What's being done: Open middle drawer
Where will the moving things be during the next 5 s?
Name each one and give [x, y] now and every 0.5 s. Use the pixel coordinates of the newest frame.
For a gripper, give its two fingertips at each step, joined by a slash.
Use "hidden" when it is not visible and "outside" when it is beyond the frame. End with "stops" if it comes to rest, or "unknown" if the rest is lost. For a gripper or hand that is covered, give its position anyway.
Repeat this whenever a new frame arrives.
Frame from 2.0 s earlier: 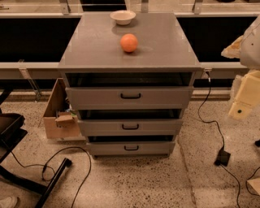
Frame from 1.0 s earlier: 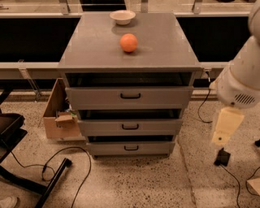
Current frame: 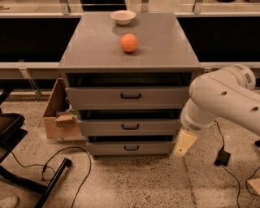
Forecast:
grey drawer with black handle: [130, 124] [130, 124] [130, 124] [130, 124] [130, 124] [130, 124] [130, 124] [130, 124] [130, 124] [130, 126] [130, 130]
robot gripper: [178, 157]/[177, 143] [176, 159]/[176, 146] [173, 166]/[173, 154] [172, 168]/[172, 156] [171, 165]/[170, 154] [168, 162]/[166, 151] [161, 155]/[161, 144] [160, 147]/[159, 136] [158, 140]/[158, 130] [158, 136]/[158, 132] [160, 136]/[160, 132]

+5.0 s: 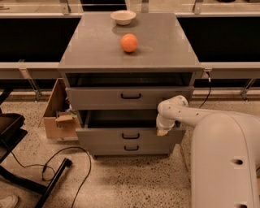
grey drawer with black handle: [130, 130] [130, 130] [130, 130] [130, 131] [130, 134] [130, 136] [131, 136] [131, 138] stops
robot gripper: [160, 136]/[160, 132] [163, 148]/[161, 132] [162, 151]/[161, 136] [162, 154]/[161, 141] [161, 153]/[161, 143] [161, 152]/[161, 145] [162, 150]/[162, 147] [162, 154]/[162, 150] [164, 156]/[163, 152] [164, 157]/[164, 153] [165, 161]/[164, 154]

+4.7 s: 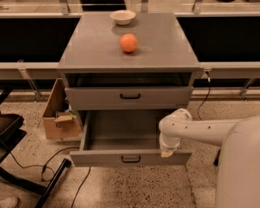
grey drawer with black handle: [131, 140] [131, 140] [131, 140] [131, 140] [131, 141] [131, 142] [131, 145] [131, 148] [131, 149] [131, 151] [131, 153]
robot gripper: [165, 157]/[164, 154] [166, 163]/[165, 154] [167, 168]/[165, 154] [168, 172]/[165, 154] [168, 176]/[166, 160] [168, 176]/[167, 167] [169, 175]/[168, 170] [171, 178]/[170, 174] [172, 181]/[172, 177] [173, 183]/[173, 179] [175, 188]/[174, 184]

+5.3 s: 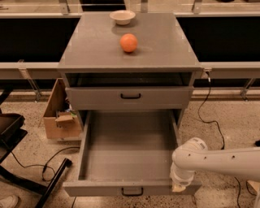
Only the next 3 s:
robot gripper: [176, 191]/[175, 187] [178, 195]/[177, 191] [178, 195]/[178, 191] [178, 197]/[178, 192] [180, 205]/[178, 193] [184, 206]/[180, 191] [186, 206]/[182, 186]

